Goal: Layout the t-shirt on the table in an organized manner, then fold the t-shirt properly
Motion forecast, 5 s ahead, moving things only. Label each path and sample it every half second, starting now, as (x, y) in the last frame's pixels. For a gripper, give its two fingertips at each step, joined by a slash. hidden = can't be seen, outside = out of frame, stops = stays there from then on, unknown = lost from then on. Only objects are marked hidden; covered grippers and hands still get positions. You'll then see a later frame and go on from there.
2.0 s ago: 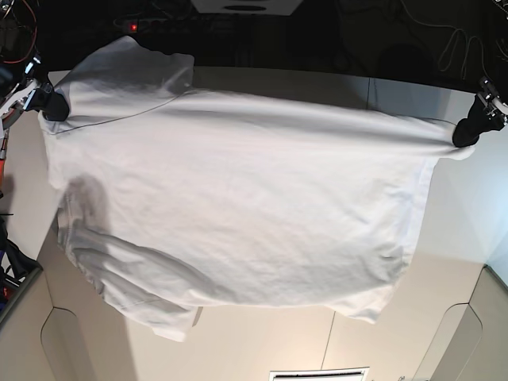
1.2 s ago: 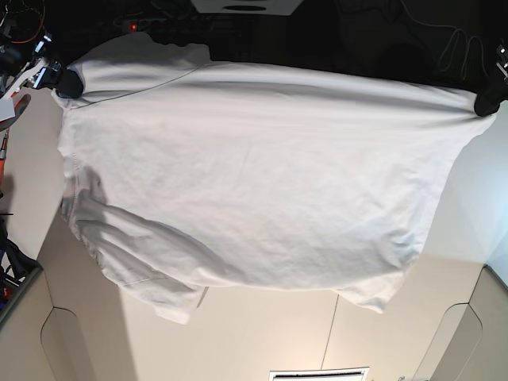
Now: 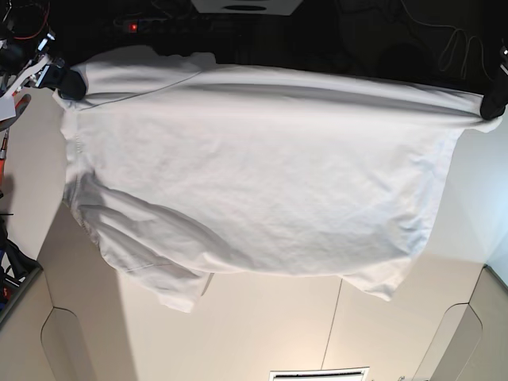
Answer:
white t-shirt: (251, 169) (241, 180) (242, 187) stops
robot's left gripper: (490, 110)/(489, 111) (469, 140)/(468, 141) (469, 148)/(467, 148) (469, 148)/(468, 149) (469, 148)/(468, 149) (475, 148)/(466, 152) stops
robot's right gripper: (71, 90)/(70, 90) (66, 127)/(65, 127) (85, 154)/(84, 154) (85, 147)/(85, 147) (85, 149)/(84, 149) (85, 166)/(73, 164) (77, 192)/(63, 192) (83, 117)/(73, 118) (111, 85)/(97, 82) (113, 87)/(100, 83) (124, 85)/(110, 82)

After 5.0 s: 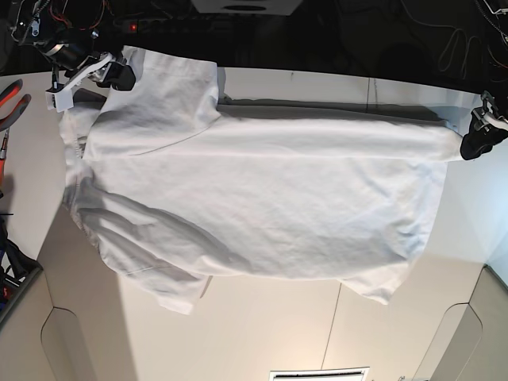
robot's right gripper: (124, 85)/(110, 82) (119, 86)/(119, 86) (123, 123)/(122, 123) (144, 168)/(143, 168) (142, 216)/(131, 216) (121, 214)/(111, 213) (103, 159)/(92, 156) (142, 151)/(122, 151) (132, 152)/(114, 149) (132, 151)/(114, 147) (137, 181)/(136, 181)

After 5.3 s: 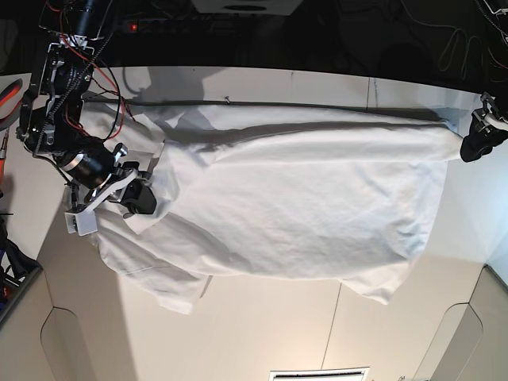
white t-shirt: (249, 194) (249, 194) (249, 194) (249, 194) (255, 193) (256, 191) (256, 187) (254, 182) (252, 177) (252, 173) (251, 169)
robot's left gripper: (478, 150)/(467, 155) (478, 150)/(467, 155) (473, 153)/(473, 153) (416, 140)/(416, 140) (425, 141)/(424, 141) (421, 136)/(421, 136) (419, 121)/(419, 121) (418, 112)/(418, 112) (416, 106)/(416, 106) (414, 99)/(414, 99) (415, 96)/(414, 96)
robot's right gripper: (145, 209)/(145, 209) (180, 211)/(161, 212) (106, 177)/(106, 177) (108, 164)/(108, 164) (106, 138)/(106, 138) (102, 125)/(102, 125) (104, 116)/(104, 116) (104, 102)/(104, 102) (99, 92)/(99, 92) (98, 88)/(98, 88) (96, 86)/(96, 86)

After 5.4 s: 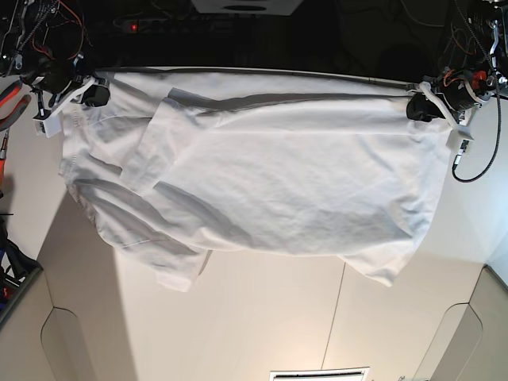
robot's left gripper: (419, 113)/(410, 111) (427, 127)/(417, 125) (459, 181)/(448, 180) (460, 217)/(449, 217) (454, 194)/(444, 195) (457, 222)/(447, 224) (438, 269)/(422, 273) (422, 243)/(406, 245) (421, 257)/(405, 260) (406, 270)/(389, 273) (414, 249)/(397, 250)
robot's right gripper: (98, 98)/(96, 98) (91, 115)/(89, 115) (84, 159)/(82, 159) (62, 245)/(44, 242) (105, 242)/(88, 234) (105, 228)/(103, 227) stops

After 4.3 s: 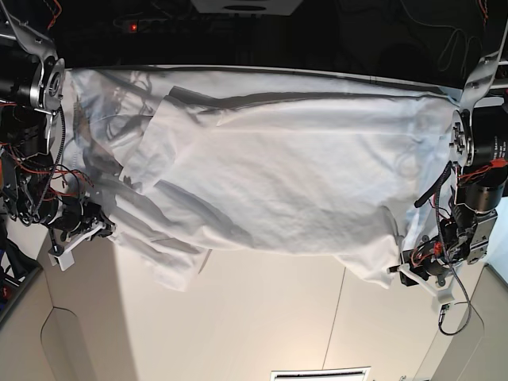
white t-shirt: (250, 166) (250, 166) (250, 168) (249, 171) (248, 183) (247, 198) (246, 198) (243, 198) (241, 198) (237, 194) (237, 189)
robot's left gripper: (420, 273)/(404, 276) (411, 254)/(394, 255) (423, 245)/(406, 247) (434, 245)/(417, 248) (434, 274)/(417, 278) (428, 274)/(411, 277) (409, 276)/(392, 279) (393, 239)/(393, 239) (378, 144)/(378, 144) (378, 131)/(377, 131) (378, 131)/(377, 131)
robot's right gripper: (107, 230)/(105, 230) (107, 230)/(105, 230) (90, 226)/(88, 226) (85, 228)/(84, 227) (75, 270)/(74, 270) (103, 281)/(100, 280) (103, 286)/(91, 284) (116, 251)/(116, 251) (91, 155)/(91, 155) (108, 116)/(108, 116) (118, 102)/(118, 102)

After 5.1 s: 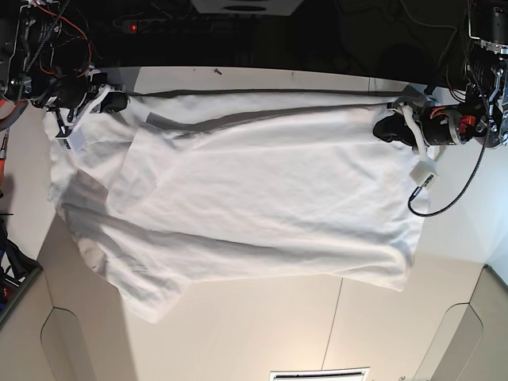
robot's left gripper: (379, 130)/(379, 130) (376, 143)/(375, 143) (374, 250)/(373, 250) (355, 266)/(347, 263) (354, 247)/(346, 243) (364, 261)/(355, 258) (413, 297)/(403, 296) (435, 253)/(423, 259) (439, 236)/(432, 246) (428, 250)/(419, 258) (435, 271)/(424, 277)
robot's right gripper: (121, 99)/(121, 99) (111, 103)/(111, 103) (71, 237)/(71, 237) (79, 265)/(61, 257) (78, 249)/(59, 239) (91, 235)/(72, 226) (83, 230)/(81, 229) stops

